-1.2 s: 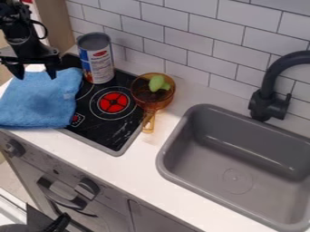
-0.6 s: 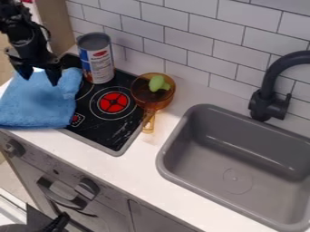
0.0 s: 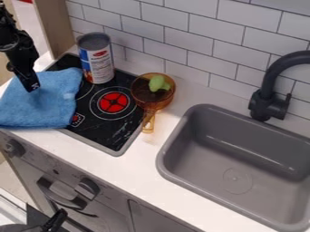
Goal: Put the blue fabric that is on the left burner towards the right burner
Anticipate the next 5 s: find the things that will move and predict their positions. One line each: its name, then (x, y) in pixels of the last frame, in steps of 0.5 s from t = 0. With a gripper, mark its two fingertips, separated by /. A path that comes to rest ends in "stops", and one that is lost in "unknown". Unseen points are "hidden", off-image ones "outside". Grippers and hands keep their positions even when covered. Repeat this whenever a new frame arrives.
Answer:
blue cloth: (40, 99) (40, 100) (41, 102) (42, 105) (46, 108) (54, 115) (63, 121) (72, 124) (100, 131) (103, 134) (102, 134)
black robot gripper: (32, 79)/(32, 91) (35, 93)/(34, 101) (36, 99)/(37, 104) (38, 105)/(40, 106) (42, 111)/(46, 110) (52, 118)/(56, 117) (62, 125)/(66, 124) (70, 128)/(75, 128) (102, 134)/(108, 134) (105, 136)/(111, 136) (100, 135)/(112, 134)

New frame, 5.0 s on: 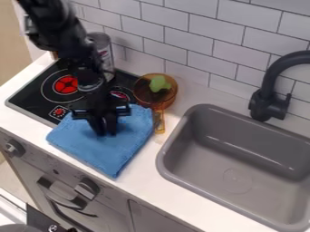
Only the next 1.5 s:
blue cloth: (102, 134) (99, 129) (98, 126) (99, 130)
black robot gripper: (100, 135)/(112, 134) (88, 123)/(116, 118) (85, 113)/(116, 106) (70, 99)/(104, 96)

